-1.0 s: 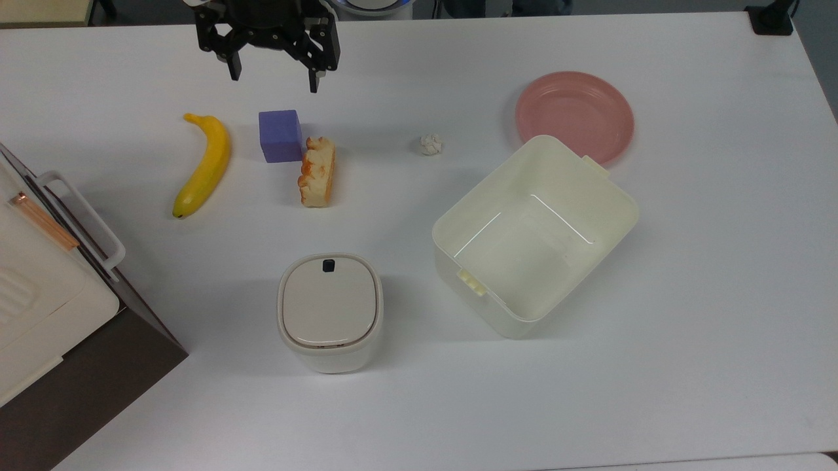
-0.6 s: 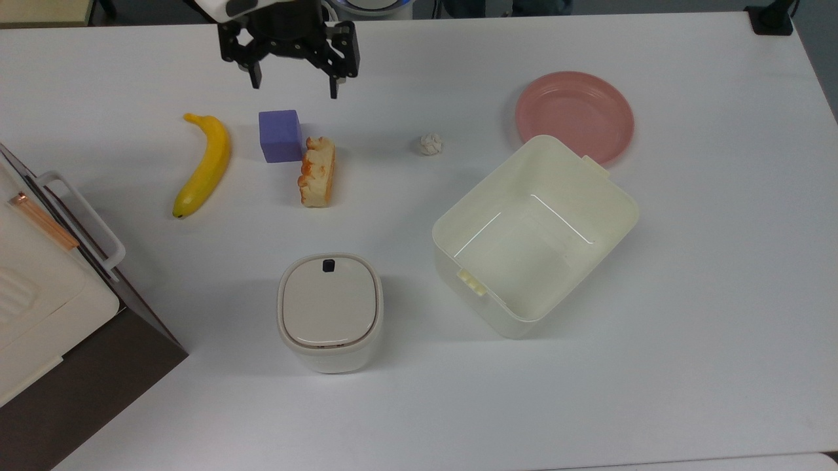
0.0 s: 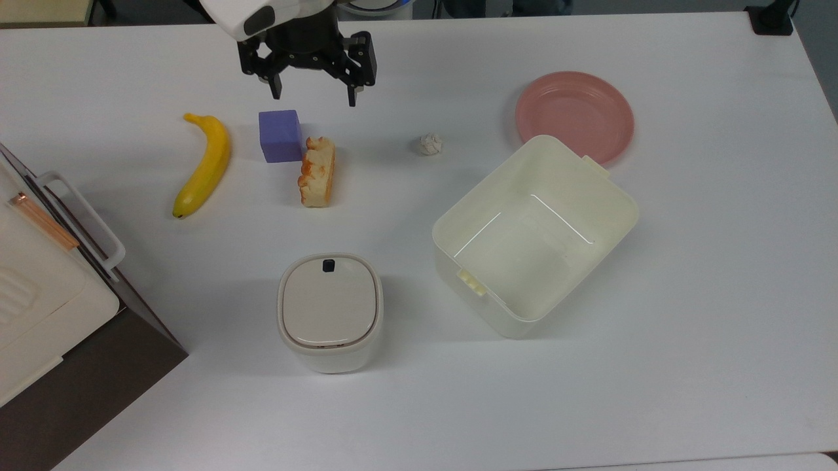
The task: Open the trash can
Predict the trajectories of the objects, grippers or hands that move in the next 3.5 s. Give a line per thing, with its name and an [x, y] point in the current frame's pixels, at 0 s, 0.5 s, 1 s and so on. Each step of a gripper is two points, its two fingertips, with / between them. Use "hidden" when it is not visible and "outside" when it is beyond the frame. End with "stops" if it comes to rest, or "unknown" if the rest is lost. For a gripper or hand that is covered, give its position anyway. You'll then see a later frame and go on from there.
gripper: [280, 96]/[349, 102] [289, 100]/[357, 105] [298, 103]/[364, 108] [299, 104]/[365, 110] [304, 145]/[340, 148] [325, 234]/[334, 234] [330, 284]/[338, 285] [317, 277]/[327, 278]

